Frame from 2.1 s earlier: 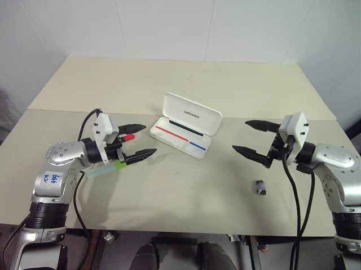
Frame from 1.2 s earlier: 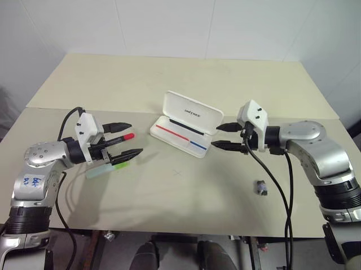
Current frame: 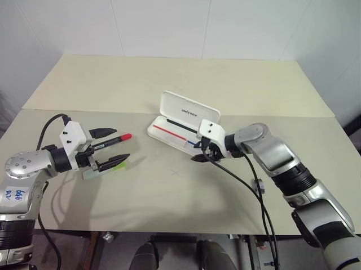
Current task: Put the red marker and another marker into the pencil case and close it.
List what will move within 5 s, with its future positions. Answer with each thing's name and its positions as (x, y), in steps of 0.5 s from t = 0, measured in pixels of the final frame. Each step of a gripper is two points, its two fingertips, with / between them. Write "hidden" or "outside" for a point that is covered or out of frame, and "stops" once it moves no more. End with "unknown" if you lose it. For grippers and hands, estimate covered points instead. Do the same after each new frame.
white pencil case: (185, 125) (180, 124) (178, 126) (192, 144) (201, 154) stops
left gripper: (117, 130)/(130, 154) (118, 129)/(131, 153) (121, 127)/(134, 151) (129, 124)/(141, 148) (136, 124)/(148, 148) (138, 125)/(149, 149) (138, 126)/(149, 149) (138, 126)/(149, 150) (126, 127)/(138, 151) (111, 129)/(123, 153) (96, 133)/(105, 152)
right gripper: (193, 146)/(191, 159) (192, 149)/(190, 155) (196, 153)/(195, 158) (215, 170)/(214, 174) (223, 179)/(223, 184) (221, 177)/(221, 183) (219, 173)/(220, 183) (217, 169)/(219, 183) (210, 155)/(212, 176) (206, 138)/(205, 168) (207, 127)/(202, 157)

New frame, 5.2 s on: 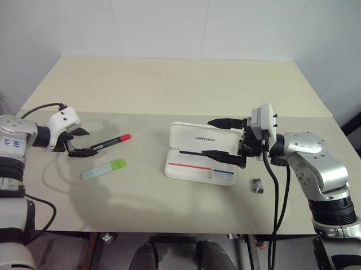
black marker with red cap: (111, 143) (111, 143) (109, 143) (128, 141) (166, 147) (193, 154) (203, 158) stops
left gripper: (90, 134)/(98, 152) (103, 136)/(110, 152) (105, 140)/(108, 148) (122, 140)/(124, 146) (159, 146)/(161, 152) (186, 152)/(187, 158) (198, 154)/(198, 162) (202, 148)/(201, 164) (166, 147)/(165, 170) (113, 151)/(116, 175) (95, 155)/(101, 176)
right gripper: (208, 123)/(201, 152) (208, 122)/(200, 152) (210, 121)/(201, 150) (211, 122)/(202, 149) (228, 129)/(220, 154) (244, 133)/(233, 158) (247, 132)/(234, 157) (243, 128)/(229, 153) (233, 125)/(222, 151) (222, 121)/(215, 151) (216, 120)/(211, 151)

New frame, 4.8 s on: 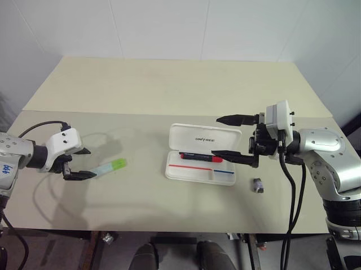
pale blue marker with green cap: (104, 169) (106, 168) (111, 167) (134, 166) (171, 163) (188, 168) (189, 170) stops
left gripper: (91, 153)/(97, 175) (102, 158)/(106, 177) (107, 163)/(110, 172) (132, 161)/(133, 172) (169, 158)/(168, 169) (187, 162)/(186, 173) (187, 163)/(183, 178) (190, 155)/(185, 181) (168, 154)/(162, 181) (166, 154)/(161, 180) (162, 155)/(158, 181)
right gripper: (216, 120)/(211, 151) (217, 121)/(210, 151) (218, 123)/(212, 153) (226, 126)/(219, 153) (251, 137)/(240, 161) (258, 143)/(244, 166) (257, 141)/(243, 163) (256, 141)/(242, 163) (260, 159)/(248, 180) (275, 170)/(256, 184) (275, 177)/(253, 186)

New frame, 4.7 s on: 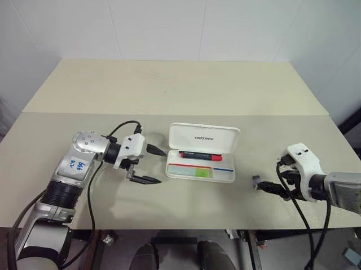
small dark eraser with purple sleeve: (258, 186) (258, 186) (258, 181) (239, 178) (220, 174) (223, 174) stops
left gripper: (166, 156)/(161, 182) (159, 154)/(156, 180) (157, 151)/(155, 178) (155, 149)/(153, 176) (153, 147)/(152, 174) (153, 147)/(153, 175) (154, 136)/(155, 163) (151, 128)/(153, 149) (150, 126)/(150, 134) (159, 126)/(159, 128) (175, 126)/(175, 129)
right gripper: (279, 173)/(257, 184) (272, 179)/(251, 186) (263, 179)/(254, 183) (243, 175)/(238, 181) (224, 170)/(222, 178) (216, 157)/(216, 171) (226, 136)/(222, 159) (246, 127)/(237, 152) (251, 126)/(241, 151) (253, 123)/(241, 148) (253, 120)/(239, 145)

